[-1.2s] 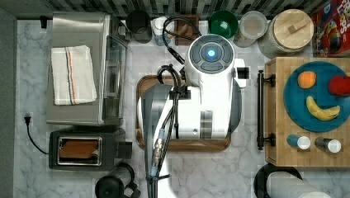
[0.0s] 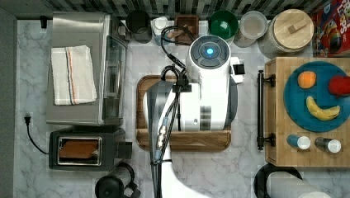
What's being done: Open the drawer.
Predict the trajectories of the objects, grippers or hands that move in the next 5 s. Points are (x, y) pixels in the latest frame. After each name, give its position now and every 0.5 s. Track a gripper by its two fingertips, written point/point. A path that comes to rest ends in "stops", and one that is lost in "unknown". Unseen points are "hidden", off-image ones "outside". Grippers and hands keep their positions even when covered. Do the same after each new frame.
gripper: (215, 97)/(193, 82) (223, 91)/(198, 84) (233, 98)/(210, 93) (245, 90)/(221, 91) (267, 100)/(242, 101) (282, 106)/(257, 105) (274, 103)/(249, 104) (272, 99)/(247, 100) (276, 103)/(252, 102) (268, 109)/(245, 109) (266, 109)/(244, 108)

